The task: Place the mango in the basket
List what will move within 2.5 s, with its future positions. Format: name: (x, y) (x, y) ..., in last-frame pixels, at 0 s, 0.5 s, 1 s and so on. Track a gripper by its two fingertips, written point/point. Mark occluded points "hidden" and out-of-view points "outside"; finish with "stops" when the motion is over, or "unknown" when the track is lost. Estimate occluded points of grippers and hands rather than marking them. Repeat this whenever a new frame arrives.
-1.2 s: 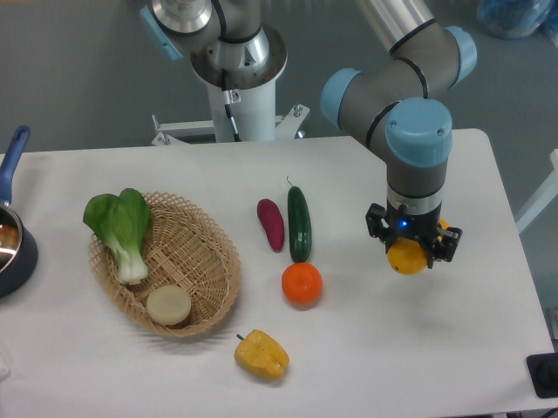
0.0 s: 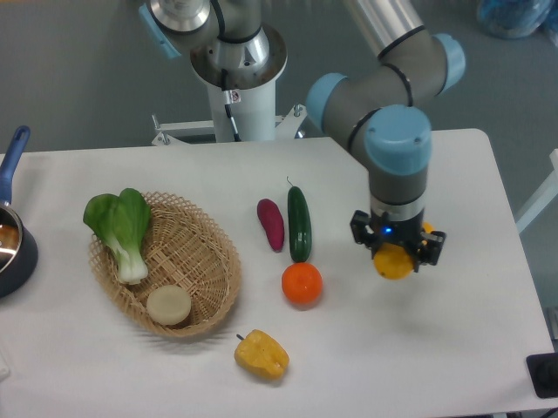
yellow mango: (402, 252) (309, 263) (216, 274) (193, 248) (190, 261) (187, 261)
gripper: (421, 266)/(391, 257) (316, 291)/(290, 280) (219, 298)/(198, 282) (195, 267)/(173, 246) (198, 269)/(165, 244) (254, 277)/(212, 260)

